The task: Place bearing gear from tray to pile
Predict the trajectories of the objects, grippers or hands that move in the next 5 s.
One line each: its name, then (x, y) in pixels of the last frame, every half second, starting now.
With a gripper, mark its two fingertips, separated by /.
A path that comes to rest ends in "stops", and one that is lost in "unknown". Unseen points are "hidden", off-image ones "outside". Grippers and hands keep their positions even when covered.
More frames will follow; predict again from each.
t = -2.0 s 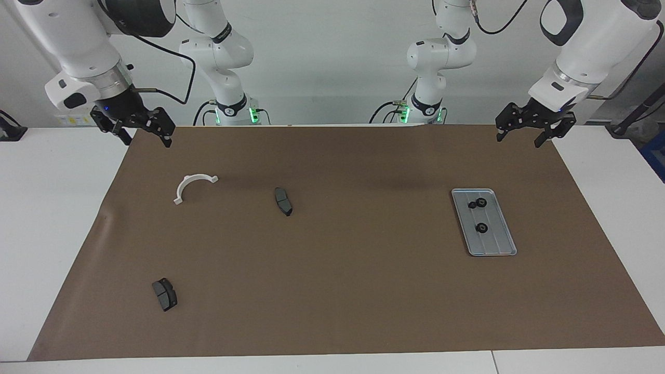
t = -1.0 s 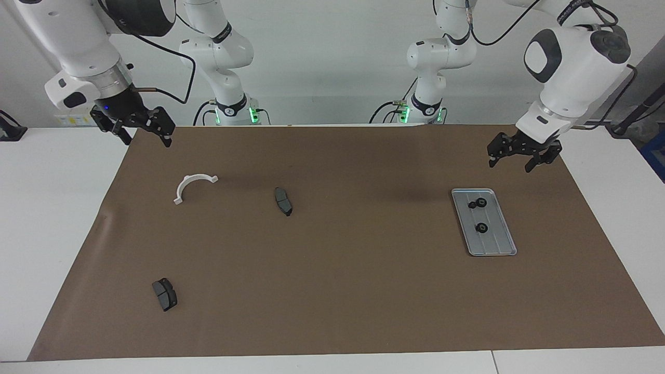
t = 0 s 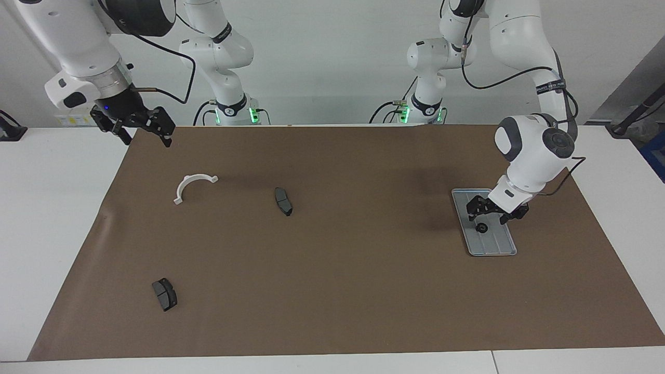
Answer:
black bearing gear: (481, 228) (481, 228) (481, 228) (481, 228) (481, 228) (481, 228) (481, 228) (471, 230) (404, 226) (353, 218) (343, 219)
robot's left gripper: (472, 220)/(501, 223) (472, 220)/(501, 223) (469, 224)/(497, 226) (475, 226)/(495, 226) (475, 227)/(491, 227) (475, 227)/(489, 227) (477, 227)/(487, 227) (468, 229)/(478, 228) (399, 226)/(409, 224) (343, 215)/(353, 214) (335, 217)/(361, 214)
robot's right gripper: (130, 142)/(167, 144) (130, 142)/(167, 144) (130, 142)/(167, 144) (130, 142)/(167, 144) (130, 142)/(167, 144) (130, 142)/(167, 144) (130, 142)/(167, 144) (130, 142)/(167, 144) (130, 145)/(167, 147) (150, 166)/(187, 166) (186, 191)/(222, 190)

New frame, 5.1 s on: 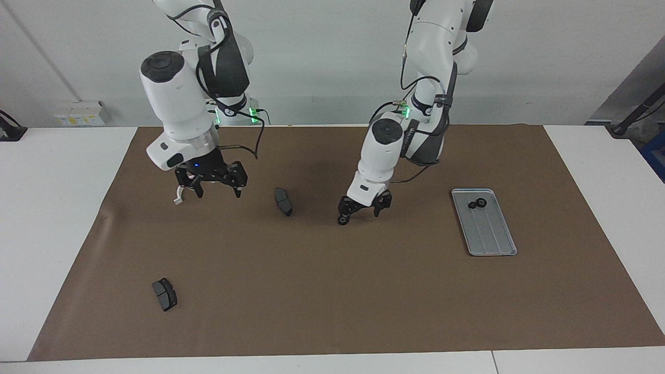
black bearing gear: (343, 220) (343, 220) (343, 220) (343, 220) (343, 220) (343, 220) (339, 220) (311, 221) (244, 228) (194, 233) (188, 239)
robot's left gripper: (347, 220)/(373, 216) (436, 211)/(464, 207) (456, 206)/(481, 200) (458, 209)/(473, 197) (462, 208)/(472, 198) (469, 209)/(477, 200) (468, 209)/(475, 202) stops
robot's right gripper: (201, 195)/(236, 195) (276, 203)/(308, 204) (316, 211)/(345, 211) (327, 220)/(355, 219) (331, 221)/(354, 220) (335, 222)/(350, 221) (338, 223)/(348, 223) (310, 219)/(321, 220) (235, 230)/(247, 230) (188, 234)/(200, 233) (182, 240)/(194, 238)

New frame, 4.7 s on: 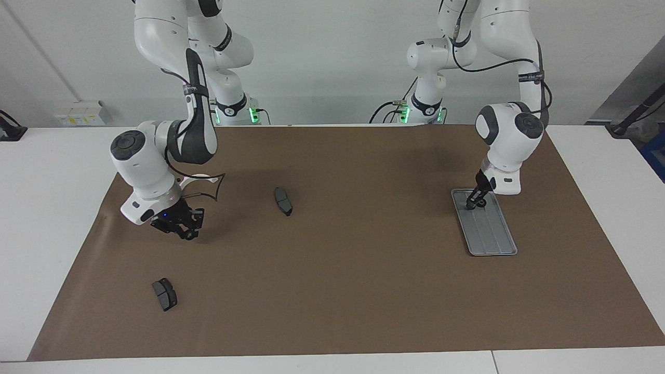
small black bearing gear: (472, 205) (471, 207) (470, 207) (470, 208) (430, 213) (377, 212) (350, 211) stops
robot's left gripper: (470, 209)/(473, 204) (466, 211)/(472, 204) (467, 210)/(471, 205) (468, 210)/(471, 207) (449, 220)/(453, 216) (366, 209)/(372, 208) (343, 211)/(354, 210) (385, 223)/(410, 217) (467, 219)/(491, 214) (475, 206)/(499, 207) (468, 201)/(490, 202)
robot's right gripper: (184, 236)/(195, 235) (183, 242)/(194, 240) (181, 244)/(196, 242) (169, 240)/(201, 236) (172, 232)/(204, 228) (200, 224)/(232, 222) (224, 228)/(256, 228) (263, 219)/(295, 218) (308, 207)/(338, 208) (336, 213)/(364, 214) (338, 214)/(363, 215)

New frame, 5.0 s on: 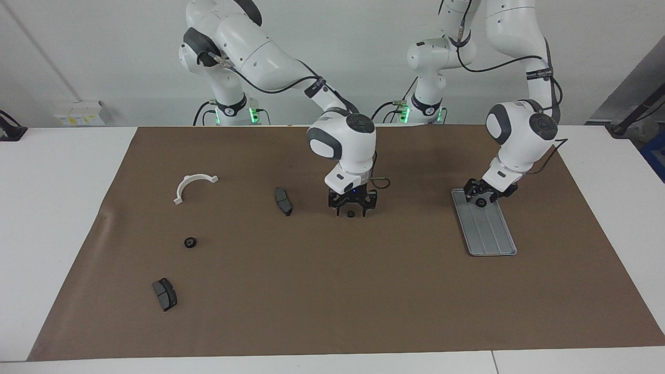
small black bearing gear: (350, 214) (350, 214) (350, 214) (346, 217) (289, 229) (250, 248) (229, 261) stops
black bearing gear: (481, 202) (481, 202) (481, 202) (479, 203) (478, 208) (412, 205) (365, 206) (355, 211) stops
robot's left gripper: (469, 201)/(491, 202) (472, 203)/(493, 202) (472, 204)/(489, 203) (476, 205)/(485, 204) (474, 210)/(484, 208) (415, 216)/(424, 214) (351, 207)/(361, 206) (355, 216)/(382, 212) (454, 207)/(483, 203) (495, 177)/(527, 175) (498, 155)/(530, 154)
robot's right gripper: (338, 215)/(363, 216) (342, 216)/(358, 216) (347, 216)/(355, 216) (343, 219)/(350, 220) (284, 231)/(293, 232) (227, 256)/(235, 256) (226, 263)/(234, 263) (225, 264)/(236, 264) (215, 253)/(246, 253) (264, 218)/(295, 218) (317, 198)/(348, 199)

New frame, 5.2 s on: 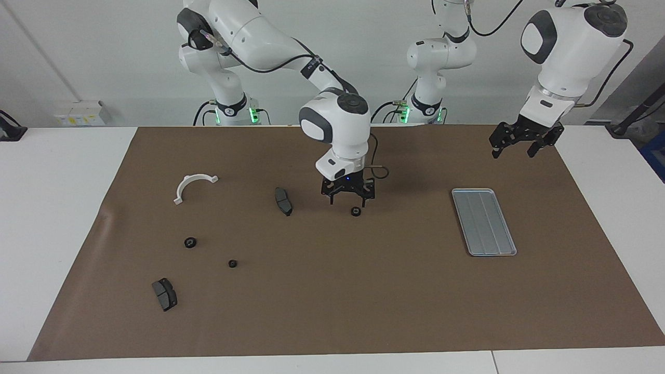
black bearing gear: (355, 211) (355, 211) (355, 211) (355, 211) (355, 211) (355, 211) (355, 211) (354, 211) (332, 212) (263, 225) (228, 226)
robot's right gripper: (333, 203)/(362, 206) (345, 211)/(373, 212) (342, 210)/(369, 212) (343, 211)/(369, 211) (343, 211)/(368, 212) (345, 212)/(365, 212) (349, 212)/(363, 212) (351, 213)/(361, 213) (327, 211)/(339, 213) (253, 225)/(265, 227) (218, 225)/(229, 226)

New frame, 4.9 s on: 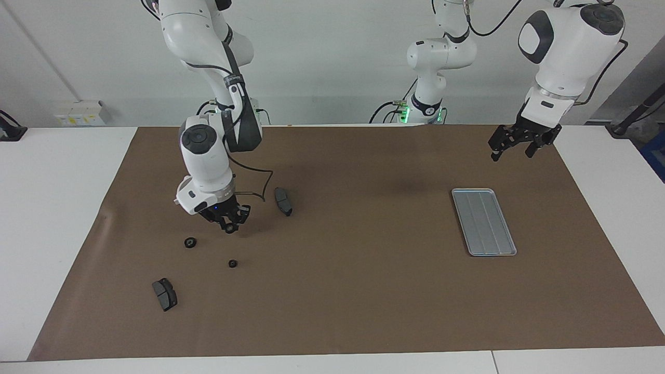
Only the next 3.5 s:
black bearing gear: (230, 229) (222, 217) stops
robot's right gripper: (224, 227)/(235, 228) (216, 217)/(227, 217) (212, 217)/(229, 217) (188, 217)/(219, 218) (152, 186)/(186, 188) (125, 145)/(162, 148) (129, 142)/(165, 145) (130, 142)/(167, 145)

